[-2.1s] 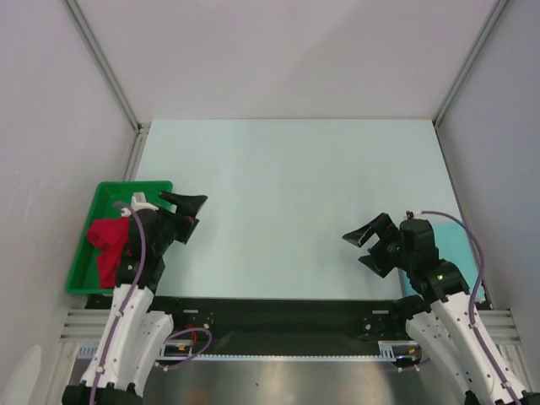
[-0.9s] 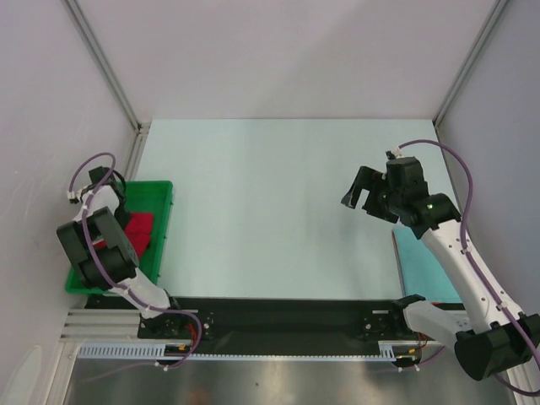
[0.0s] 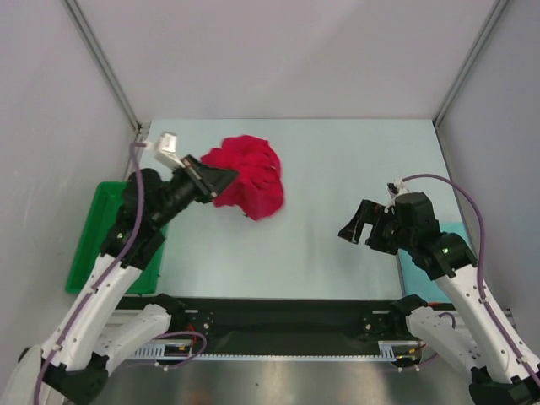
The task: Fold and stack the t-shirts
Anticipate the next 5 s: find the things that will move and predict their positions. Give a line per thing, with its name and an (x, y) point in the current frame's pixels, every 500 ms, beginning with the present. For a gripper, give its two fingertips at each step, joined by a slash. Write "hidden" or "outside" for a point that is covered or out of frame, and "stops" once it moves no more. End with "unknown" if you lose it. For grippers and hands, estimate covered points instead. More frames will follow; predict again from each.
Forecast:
red t-shirt: (246, 175) (312, 242) (312, 242) (313, 241) (298, 222) (291, 223) (319, 206) (319, 197) stops
robot's left gripper: (234, 171)/(237, 170) (255, 219)/(277, 216) (264, 234)/(280, 236) (288, 224)/(290, 224) (272, 190)/(272, 190) (265, 173)/(265, 173) (235, 158)/(254, 155) (280, 219)/(295, 224) (343, 249)/(354, 259) (332, 247)/(339, 257) (334, 248)/(336, 251)
robot's right gripper: (340, 233)/(365, 241) (326, 252)/(346, 257) (317, 256)/(335, 260) (314, 245)/(315, 245) (328, 214)/(328, 214) (360, 202)/(360, 202) (335, 143)/(345, 147) (358, 216)/(373, 223) (369, 215)/(380, 223) (366, 207)/(377, 216) (363, 211)/(373, 219)

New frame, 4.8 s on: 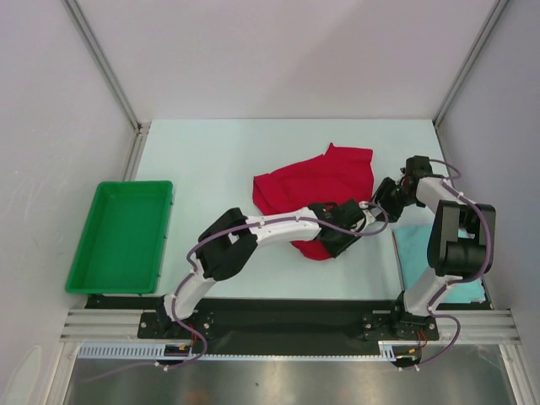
red t-shirt: (319, 197) (319, 197) (312, 195) (250, 200) (166, 208) (265, 217) (290, 216) stops
robot's left gripper: (333, 248)/(338, 254) (335, 249)/(335, 249) (334, 228)/(334, 228) (240, 140)/(240, 140) (98, 155)/(98, 155) (337, 176)/(337, 176) (344, 189)/(361, 197) (253, 217)/(272, 214) (242, 236)/(260, 227) (239, 205)/(255, 194) (219, 204)/(241, 198)
robot's right gripper: (364, 210)/(374, 219) (364, 207)/(369, 211) (352, 169)/(352, 169) (264, 82)/(264, 82) (229, 68)/(229, 68) (333, 121)/(333, 121) (360, 142)/(360, 142) (371, 148)/(384, 159) (322, 214)/(334, 218) (318, 206)/(328, 211) (319, 203)/(336, 210)

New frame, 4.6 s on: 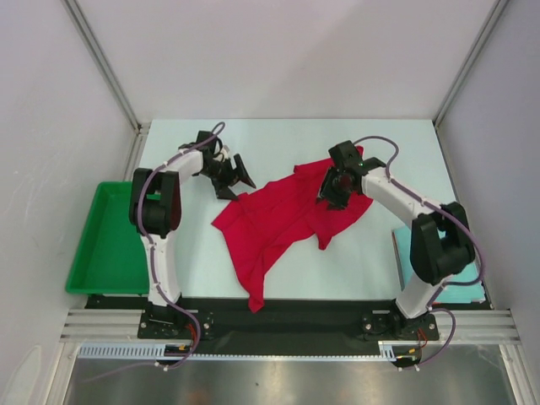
robot's left gripper: (238, 199)/(254, 187) (219, 209)/(242, 204) (224, 222)/(248, 222) (225, 220)/(249, 221) (226, 221)/(250, 221) (225, 224)/(250, 225) (223, 228)/(248, 227) (225, 233)/(250, 230) (225, 236)/(250, 232) (224, 233)/(249, 229) (235, 202)/(235, 202)
robot's right gripper: (318, 203)/(328, 208) (316, 203)/(330, 208) (308, 215)/(316, 215) (305, 215)/(315, 216) (306, 217)/(312, 217) (312, 220)/(312, 220) (324, 217)/(324, 217) (331, 225)/(332, 226) (330, 225)/(331, 225) (339, 221)/(339, 221) (366, 223)/(366, 223)

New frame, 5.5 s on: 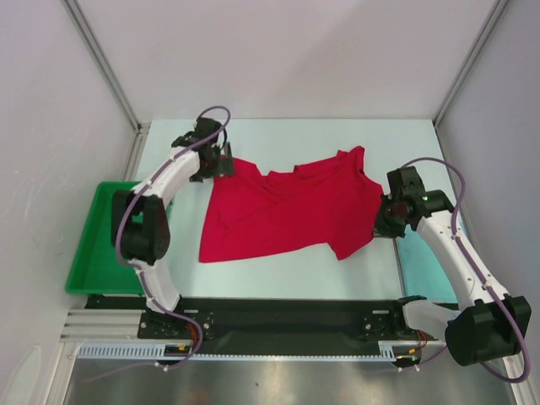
red t-shirt: (291, 208) (292, 208) (293, 208) (293, 208) (293, 205) (296, 189) (306, 155) (303, 159) (312, 222) (305, 213) (298, 200)
robot's left gripper: (204, 180)/(229, 176) (191, 255)/(210, 245) (194, 268)/(205, 256) (197, 264)/(205, 254) (202, 256)/(202, 255) (202, 227)/(202, 227) (180, 126)/(180, 126) (97, 136)/(97, 136) (118, 128)/(118, 128) (187, 143)/(187, 143) (198, 148)/(198, 148)
robot's right gripper: (374, 234)/(374, 234) (364, 237)/(364, 237) (366, 240)/(366, 240) (366, 242)/(366, 242) (366, 241)/(366, 241) (379, 193)/(379, 193) (433, 93)/(433, 93) (515, 72)/(515, 72) (503, 55)/(503, 55) (397, 93)/(397, 93) (367, 118)/(367, 118)

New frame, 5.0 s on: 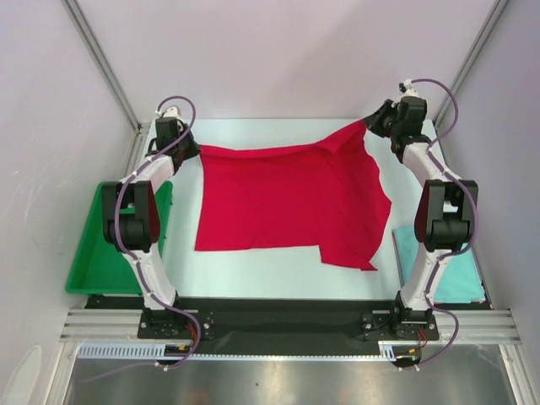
red t-shirt: (298, 199) (298, 199) (305, 173) (295, 148) (294, 211) (307, 221) (293, 208) (293, 209) (293, 214) stops
robot's left gripper: (199, 147)/(199, 147) (201, 145)/(201, 145) (200, 108)/(200, 108) (96, 102)/(96, 102) (75, 125)/(75, 125) (187, 140)/(187, 140) (195, 153)/(195, 153) (197, 156)/(197, 156) (197, 171)/(197, 171) (198, 188)/(198, 188) (196, 193)/(196, 193)
robot's right gripper: (365, 120)/(365, 120) (374, 122)/(374, 122) (404, 77)/(404, 77) (497, 58)/(497, 58) (512, 57)/(512, 57) (387, 94)/(387, 94) (352, 116)/(352, 116) (355, 130)/(355, 130) (370, 153)/(370, 153) (369, 167)/(369, 167) (372, 168)/(372, 168)

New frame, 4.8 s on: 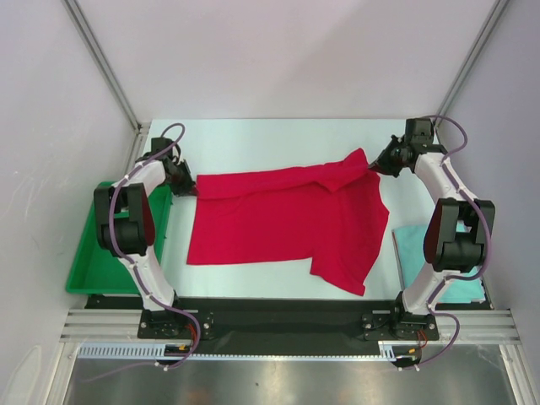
robot's left gripper: (197, 193)/(197, 193) (196, 193)/(196, 193) (194, 196)/(195, 196) (202, 192)/(207, 190) (210, 191)/(215, 188) (211, 183)/(216, 179) stops
robot's right gripper: (371, 168)/(371, 168) (372, 169)/(372, 169) (371, 185)/(371, 185) (367, 190)/(367, 190) (368, 205)/(368, 205) (361, 195)/(372, 203) (371, 154)/(381, 162) (368, 159)/(374, 163) (366, 162)/(370, 165) (377, 164)/(377, 164) (381, 158)/(381, 158)

